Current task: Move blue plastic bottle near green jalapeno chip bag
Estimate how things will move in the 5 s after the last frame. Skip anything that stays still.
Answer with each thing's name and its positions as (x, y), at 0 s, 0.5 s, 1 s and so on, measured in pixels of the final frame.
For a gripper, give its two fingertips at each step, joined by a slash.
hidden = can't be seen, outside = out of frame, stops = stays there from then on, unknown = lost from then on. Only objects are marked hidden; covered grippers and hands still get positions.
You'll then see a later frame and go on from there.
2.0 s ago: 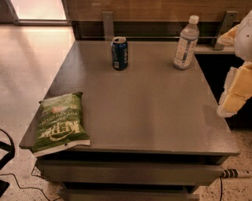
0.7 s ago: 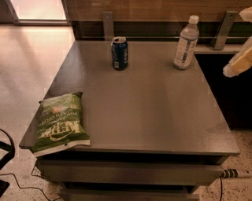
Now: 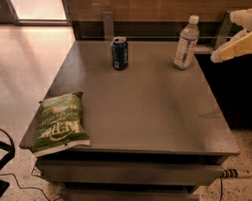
robot gripper: (214, 58)/(232, 16) (209, 58)/(229, 19) (204, 55)/(228, 22) (200, 51)/(229, 25) (196, 47)/(229, 29) (196, 51)/(226, 33) (193, 55)/(220, 39) (188, 52)/(214, 38) (183, 49)/(204, 37) (179, 46)/(193, 37) (178, 45)/(187, 38)

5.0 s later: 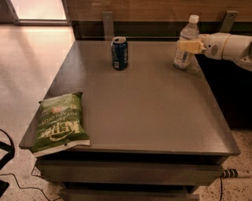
clear plastic water bottle: (187, 45) (184, 44) (180, 43) (175, 39) (167, 42) (161, 52) (164, 58) (159, 74) (154, 89) (138, 85) (123, 81)
robot gripper: (178, 45)/(187, 38) (176, 44)/(184, 37) (172, 43)/(181, 36) (166, 40)/(175, 32) (156, 43)/(165, 35) (150, 53)/(160, 44) (152, 61)/(162, 50) (147, 77)/(157, 64) (142, 93)/(152, 78) (126, 90)/(137, 75) (110, 86)/(121, 72)

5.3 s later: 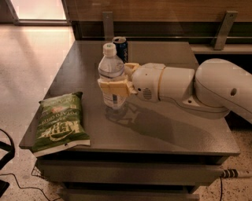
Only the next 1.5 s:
clear plastic water bottle: (113, 79) (110, 79) (108, 80) (106, 80)
robot gripper: (100, 84)/(111, 70) (97, 84)/(109, 70) (95, 84)/(107, 71) (93, 84)/(106, 71)

